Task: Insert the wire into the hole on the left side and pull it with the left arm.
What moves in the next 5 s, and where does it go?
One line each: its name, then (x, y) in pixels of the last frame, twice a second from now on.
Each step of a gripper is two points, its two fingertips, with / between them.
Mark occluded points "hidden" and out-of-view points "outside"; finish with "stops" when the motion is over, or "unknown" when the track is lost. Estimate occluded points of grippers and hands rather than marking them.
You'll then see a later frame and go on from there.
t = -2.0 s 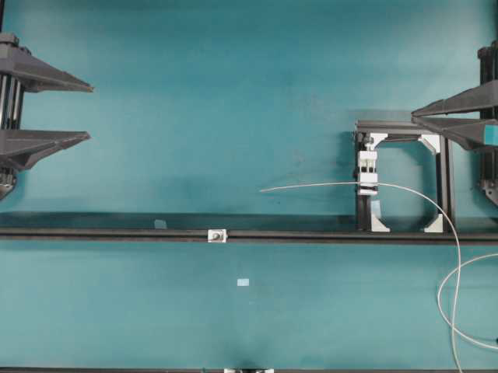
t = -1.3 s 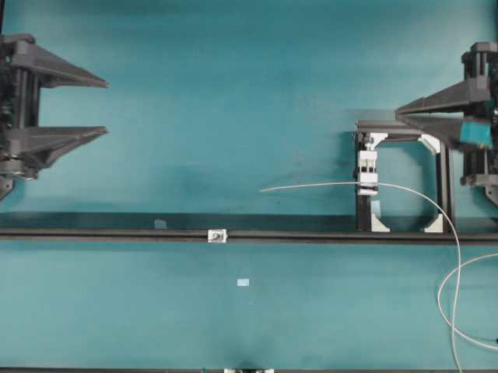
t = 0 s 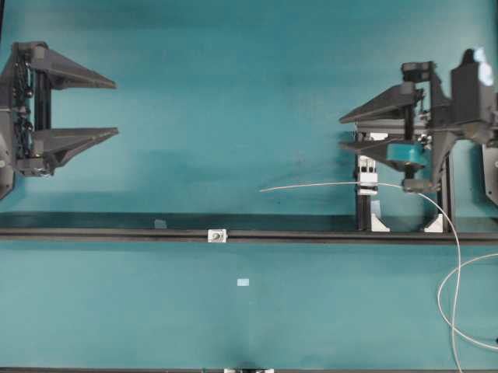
robot's left gripper: (119, 90)/(119, 134) (141, 104)/(142, 145) (149, 109)/(152, 148) (158, 111)/(161, 149) (159, 110)/(161, 149) (159, 110)/(162, 149) (159, 110)/(162, 149) (160, 110)/(162, 148) (160, 110)/(162, 148) (161, 109)/(164, 148) (164, 108)/(167, 146)
robot's right gripper: (349, 151)/(350, 118) (325, 166)/(327, 135) (316, 178)/(317, 149) (304, 189)/(305, 161) (300, 197)/(301, 170) (300, 199)/(302, 172) (298, 195)/(299, 177) (298, 188)/(299, 185) (303, 182)/(303, 180) (315, 171)/(315, 168) (330, 166)/(330, 163)

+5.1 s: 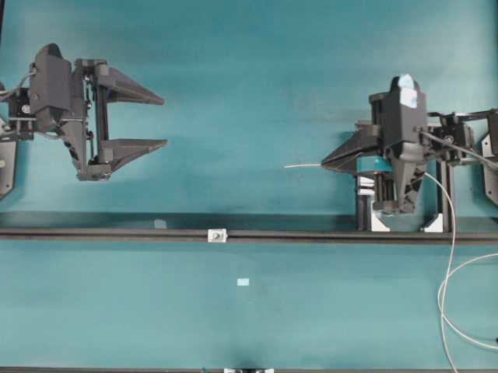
thin white wire: (454, 244) (454, 249) (453, 258) (453, 266) (453, 270) (451, 273) stops
robot's left gripper: (164, 108)/(167, 146) (162, 118)/(163, 157) (176, 148)/(173, 187) (185, 174)/(179, 213) (192, 186)/(187, 223) (199, 194)/(193, 230) stops
robot's right gripper: (332, 166)/(333, 163) (335, 177)/(335, 174) (318, 206)/(318, 203) (298, 226)/(298, 223) (285, 236)/(285, 233) (281, 242)/(281, 239) (278, 244)/(279, 241) (278, 240)/(278, 237) (275, 241)/(276, 238) (274, 241)/(275, 239) (270, 243)/(271, 240)

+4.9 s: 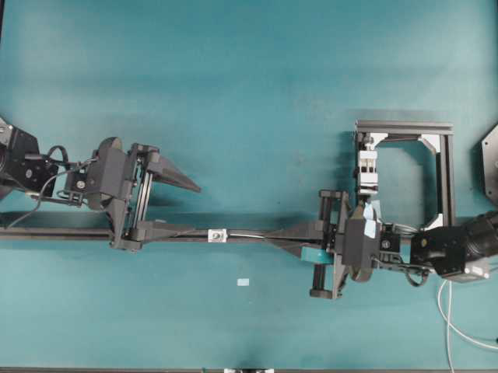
thin white wire: (449, 274) (447, 274) (443, 274) (436, 274) (428, 274) (425, 274) stops
robot's left gripper: (198, 195)/(192, 230) (198, 195)/(192, 230) (198, 196)/(192, 231) (198, 195)/(193, 231) (200, 198)/(194, 232) (201, 199)/(197, 232) (200, 227)/(195, 250) (207, 232)/(202, 255) (202, 239)/(202, 244) (200, 241)/(200, 241) (201, 237)/(201, 237)
robot's right gripper: (272, 242)/(273, 240) (267, 241)/(268, 239) (258, 241)/(259, 238) (249, 238)/(249, 236) (241, 237)/(241, 235) (239, 237)/(240, 234) (239, 237)/(240, 234) (239, 237)/(240, 234) (239, 237)/(240, 234) (239, 237)/(240, 234) (238, 246)/(241, 224)

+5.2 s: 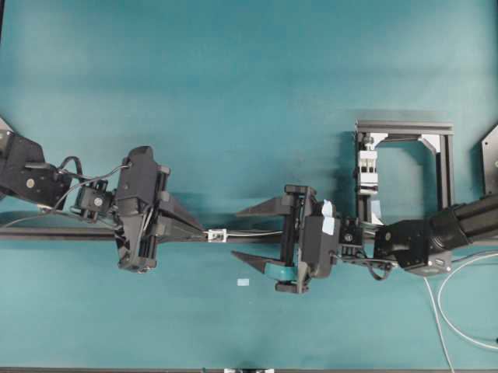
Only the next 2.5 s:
thin white wire: (423, 274) (404, 276) (360, 292) (338, 299) (333, 296) (331, 295)
robot's left gripper: (201, 237)/(201, 237) (181, 231)/(181, 231) (148, 234)/(148, 234) (121, 227)/(121, 227) (121, 222)/(120, 226) (126, 199)/(118, 238)

